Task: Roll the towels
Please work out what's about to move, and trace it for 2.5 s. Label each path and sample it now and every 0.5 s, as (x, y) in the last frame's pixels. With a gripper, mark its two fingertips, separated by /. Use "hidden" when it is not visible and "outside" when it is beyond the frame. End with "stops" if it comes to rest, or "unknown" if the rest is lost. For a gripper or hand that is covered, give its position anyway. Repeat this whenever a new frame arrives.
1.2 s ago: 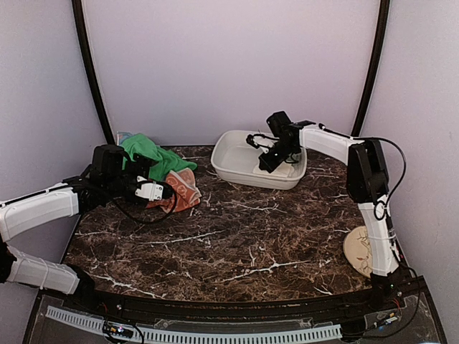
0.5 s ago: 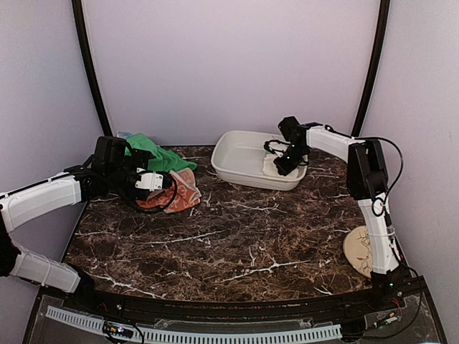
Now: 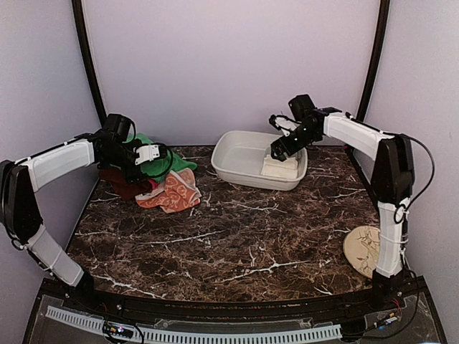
robot's left gripper: (145, 155)/(149, 179) (154, 165)/(161, 182) (144, 162)/(155, 180) (116, 169)/(136, 179) (116, 187)/(138, 193) (110, 184)/(133, 188)
robot's right gripper: (272, 157)/(289, 144) (272, 145)/(294, 140) (257, 145)/(278, 146) (316, 163)/(345, 165) (367, 181)/(395, 189) (354, 186)/(379, 190)

